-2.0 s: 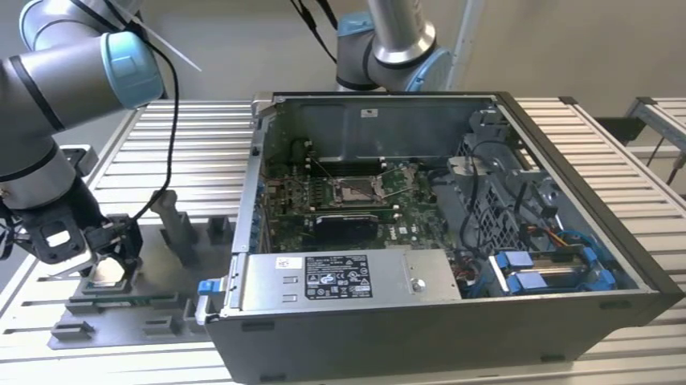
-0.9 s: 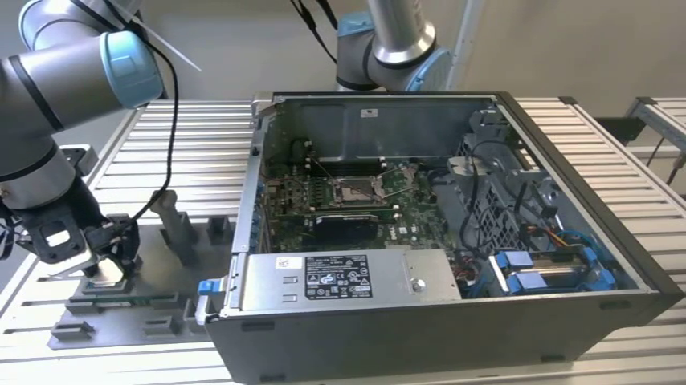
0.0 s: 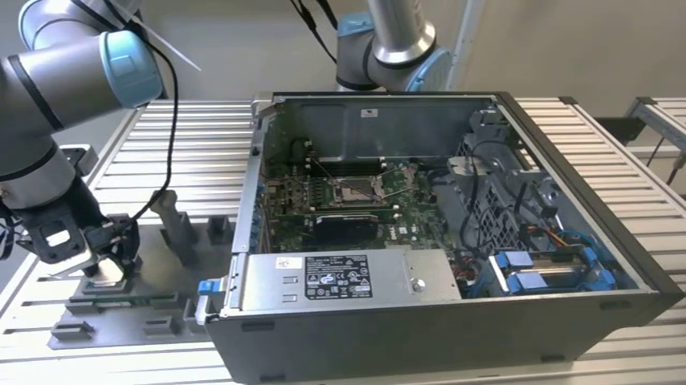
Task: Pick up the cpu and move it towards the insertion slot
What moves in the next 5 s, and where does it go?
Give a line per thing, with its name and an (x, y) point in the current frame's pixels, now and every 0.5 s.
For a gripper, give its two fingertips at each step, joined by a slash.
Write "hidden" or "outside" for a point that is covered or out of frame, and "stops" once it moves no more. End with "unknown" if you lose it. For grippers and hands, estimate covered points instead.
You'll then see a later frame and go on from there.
square silver CPU chip: (109, 273) (106, 267) (102, 262) (99, 258) (96, 255) (93, 252) (91, 250) (89, 248) (83, 241) (74, 231) (64, 218)
black two-finger gripper: (92, 274)/(128, 271) (88, 268)/(125, 265) (85, 263)/(122, 260) (81, 259)/(119, 256) (78, 256)/(117, 253) (75, 253)/(114, 250) (72, 250)/(112, 248) (71, 248)/(111, 246) (64, 241)/(105, 238) (56, 230)/(98, 228) (44, 217)/(89, 215)

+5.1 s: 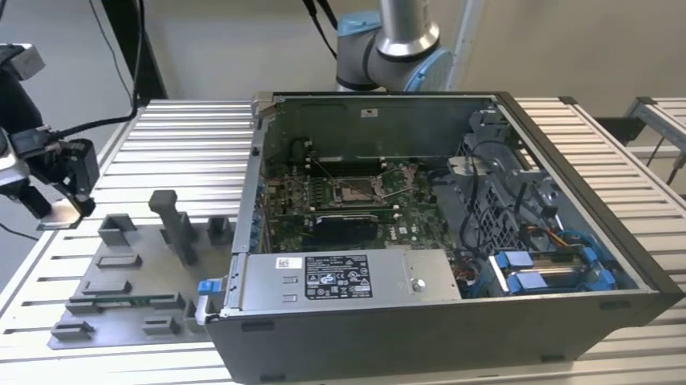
square silver CPU chip: (62, 215) (54, 205) (46, 196) (40, 188) (33, 179) (26, 170) (22, 165) (22, 164) (34, 163) (49, 163) (73, 162)
black two-finger gripper: (42, 214)/(87, 212) (33, 203)/(80, 201) (26, 194)/(74, 192) (19, 186)/(68, 184) (12, 176)/(62, 175) (5, 166)/(56, 165) (2, 161)/(53, 160) (1, 161)/(53, 160) (13, 160)/(65, 159) (28, 160)/(80, 159) (52, 160)/(102, 158)

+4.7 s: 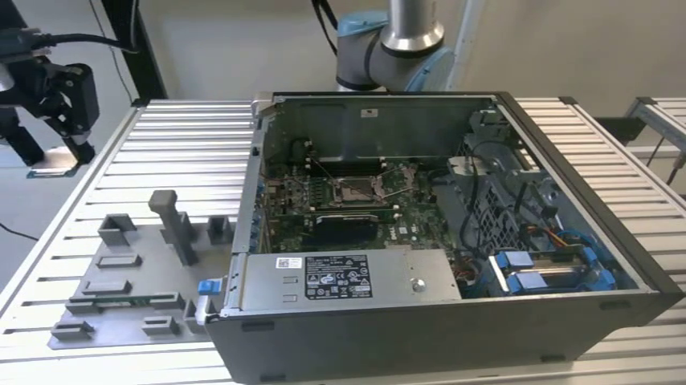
square silver CPU chip: (55, 163) (85, 162) (111, 161) (136, 159) (158, 159) (180, 158) (202, 157) (221, 157) (244, 156) (266, 155) (286, 155)
black two-finger gripper: (34, 160)/(85, 158) (64, 160)/(114, 158) (91, 159)/(139, 157) (116, 158)/(163, 157) (137, 158)/(184, 156) (159, 157)/(206, 156) (180, 157)/(226, 155) (198, 157)/(245, 155) (222, 156)/(269, 154) (243, 155)/(290, 154) (263, 155)/(310, 154)

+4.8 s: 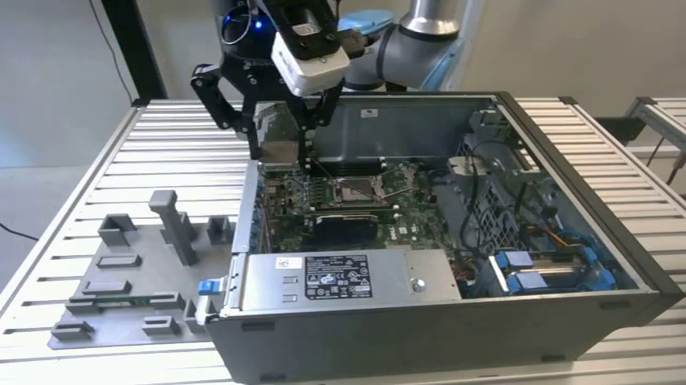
square silver CPU chip: (279, 155) (297, 155) (316, 154) (332, 154) (341, 154) (342, 154) (351, 153) (364, 153) (385, 152) (397, 151) (401, 148)
black two-finger gripper: (255, 155)/(302, 154) (274, 155)/(321, 154) (293, 154)/(340, 153) (309, 154)/(356, 153) (319, 154)/(366, 152) (319, 154)/(366, 152) (328, 153)/(374, 152) (342, 153)/(387, 152) (364, 153)/(407, 151) (376, 152)/(419, 151) (380, 149)/(422, 148)

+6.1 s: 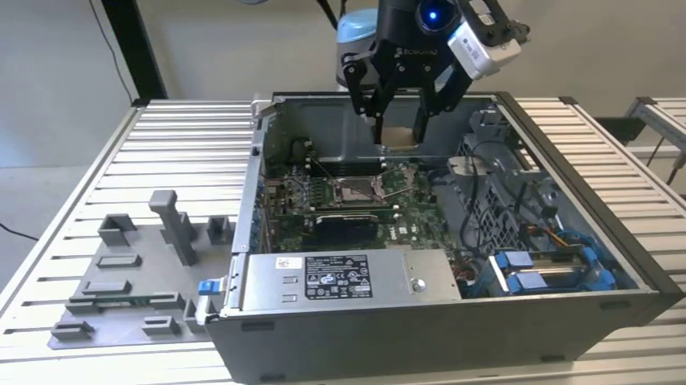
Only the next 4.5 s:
square silver CPU chip: (398, 139) (396, 135) (395, 131) (393, 127) (392, 123) (391, 119) (390, 116) (389, 114) stops
black two-finger gripper: (377, 140)/(418, 139) (376, 136)/(416, 135) (375, 131)/(415, 130) (374, 127)/(413, 126) (372, 123)/(411, 122) (372, 119)/(410, 118) (371, 116)/(409, 115) (371, 114)/(409, 113) stops

